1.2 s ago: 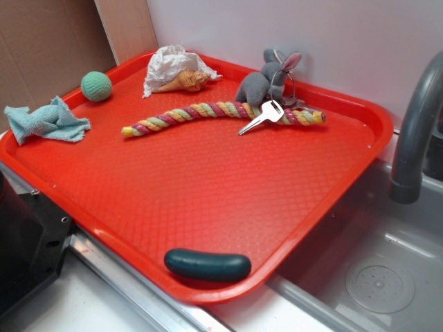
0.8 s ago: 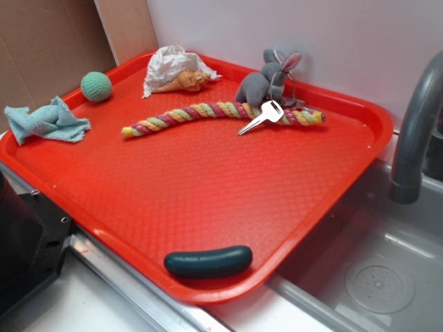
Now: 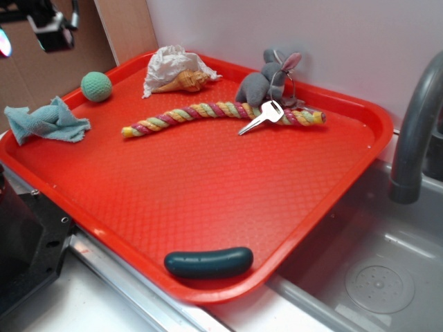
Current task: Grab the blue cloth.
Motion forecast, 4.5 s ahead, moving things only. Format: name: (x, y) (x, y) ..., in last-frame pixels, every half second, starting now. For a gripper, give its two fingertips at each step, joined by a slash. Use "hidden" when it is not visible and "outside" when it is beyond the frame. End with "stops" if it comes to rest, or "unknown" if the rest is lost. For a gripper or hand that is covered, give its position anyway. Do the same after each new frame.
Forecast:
light blue cloth: (47, 122) (47, 122) (47, 122) (42, 125) (41, 126) (44, 126) (53, 125) (60, 124) (43, 87) (31, 24)
robot's right gripper: (11, 58)/(62, 52) (32, 104)/(80, 92) (44, 114)/(74, 106) (37, 114)/(50, 111) (31, 113)/(49, 110) (17, 116)/(62, 108) (27, 125)/(74, 113) (44, 129)/(78, 120) (35, 88)/(52, 85) (51, 10)/(64, 11)

